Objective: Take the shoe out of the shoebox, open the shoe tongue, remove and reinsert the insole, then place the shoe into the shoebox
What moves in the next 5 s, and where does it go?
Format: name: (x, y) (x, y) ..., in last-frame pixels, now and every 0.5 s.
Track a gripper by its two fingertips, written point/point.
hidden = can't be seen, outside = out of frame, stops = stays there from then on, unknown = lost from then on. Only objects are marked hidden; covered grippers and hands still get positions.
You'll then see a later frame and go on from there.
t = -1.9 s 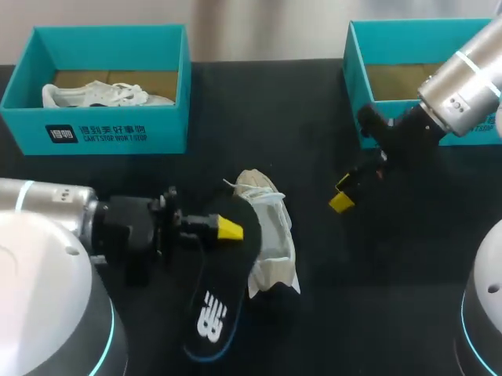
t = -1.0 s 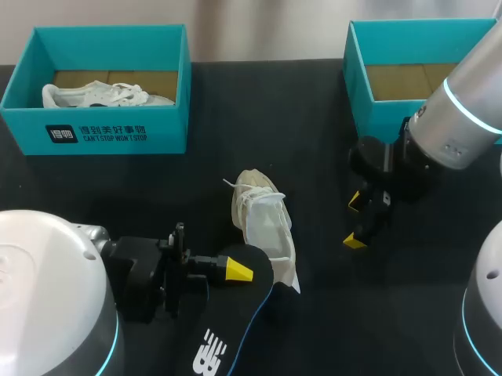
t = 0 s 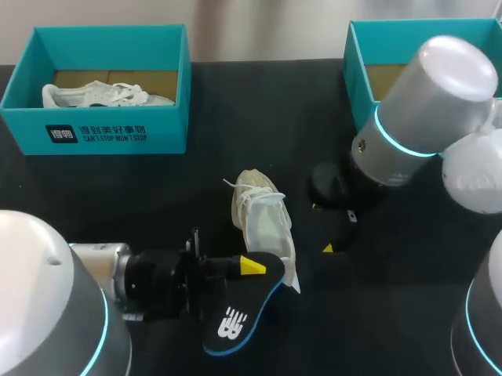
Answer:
black insole with blue edge: (244, 303) (251, 295) (256, 287) (258, 287) (261, 268) (263, 264) (270, 254) (273, 249) stops
robot's left gripper: (264, 277)/(265, 281) (266, 267)/(266, 271) (270, 261)/(270, 265) (272, 261)/(272, 265) (274, 249)/(274, 252) (276, 257)/(276, 260) (284, 247)/(284, 251) (294, 246)/(294, 249) (289, 244)/(289, 247) (285, 248)/(285, 251) (279, 249)/(279, 253)
robot's right gripper: (328, 254)/(318, 215) (315, 261)/(307, 223) (303, 268)/(296, 230) stops

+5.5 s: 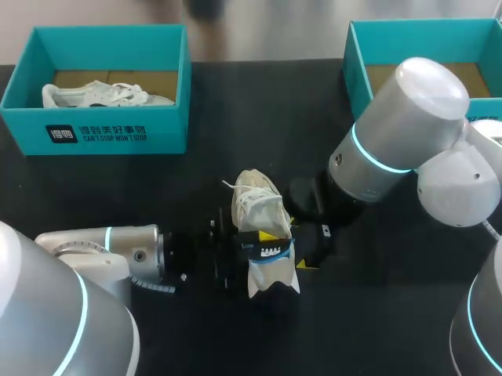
black insole with blue edge: (269, 245) (270, 246) (270, 247) (271, 248) (270, 246) (269, 243) (268, 241) (269, 241) (268, 240) (266, 234) (263, 231)
robot's left gripper: (277, 246)/(277, 249) (276, 242)/(276, 246) (278, 239)/(278, 242) (276, 231)/(277, 246) (278, 230)/(280, 249) (282, 242)/(282, 247) (273, 239)/(273, 242) (276, 230)/(277, 245) (278, 232)/(278, 252) (281, 245)/(281, 248) (274, 239)/(275, 242)

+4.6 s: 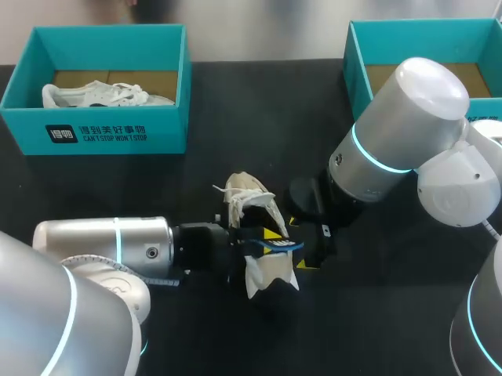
robot's left gripper: (279, 243)/(279, 246) (275, 240)/(275, 243) (277, 229)/(279, 247) (280, 243)/(280, 246) (273, 239)/(273, 242) (278, 227)/(279, 246) (277, 242)/(277, 246) (272, 238)/(272, 241) (279, 230)/(279, 250) (277, 246)/(276, 250) (276, 242)/(276, 245)

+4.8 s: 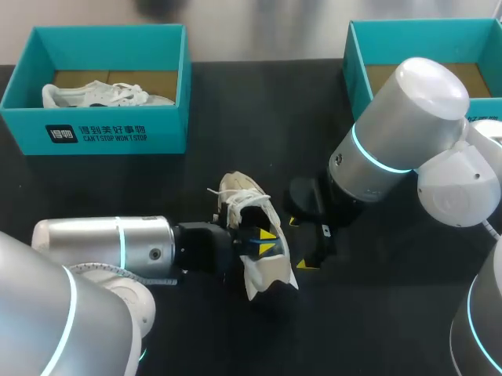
robot's left gripper: (273, 243)/(272, 246) (278, 229)/(277, 251) (274, 226)/(271, 257) (268, 224)/(261, 255) (252, 226)/(239, 256) (241, 216)/(223, 241) (216, 208)/(196, 221) (196, 208)/(195, 209) (211, 213)/(210, 213) (228, 221)/(227, 221) (254, 247)/(253, 247)
robot's right gripper: (302, 270)/(295, 232) (302, 270)/(295, 232) (302, 270)/(295, 232) (327, 262)/(318, 225) (368, 250)/(356, 214) (378, 246)/(364, 209) (397, 236)/(383, 200) (425, 237)/(411, 199) stops

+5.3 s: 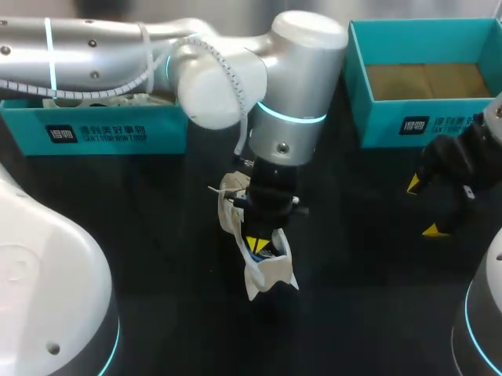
robot's left gripper: (254, 253)/(254, 253) (252, 263)/(251, 263) (253, 265)/(252, 265) (264, 273)/(263, 273) (261, 276)/(260, 276) (267, 275)/(266, 275) (268, 274)/(267, 274) (265, 280)/(264, 280) (270, 271)/(270, 271) (263, 271)/(263, 271) (271, 261)/(270, 262)

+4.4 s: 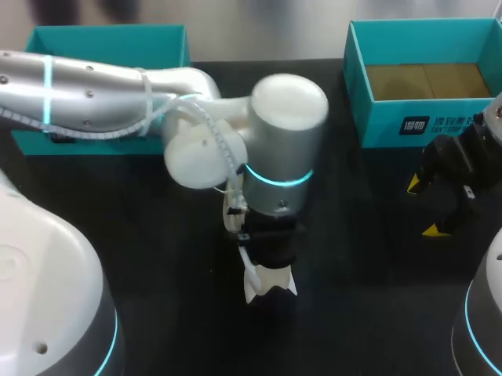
robot's left gripper: (259, 268)/(258, 269) (271, 265)/(270, 265) (264, 252)/(264, 253) (267, 245)/(249, 249) (281, 245)/(240, 256) (282, 238)/(239, 250) (278, 229)/(237, 242) (274, 211)/(233, 225) (264, 179)/(223, 192) (245, 175)/(231, 179) (251, 206)/(243, 208)

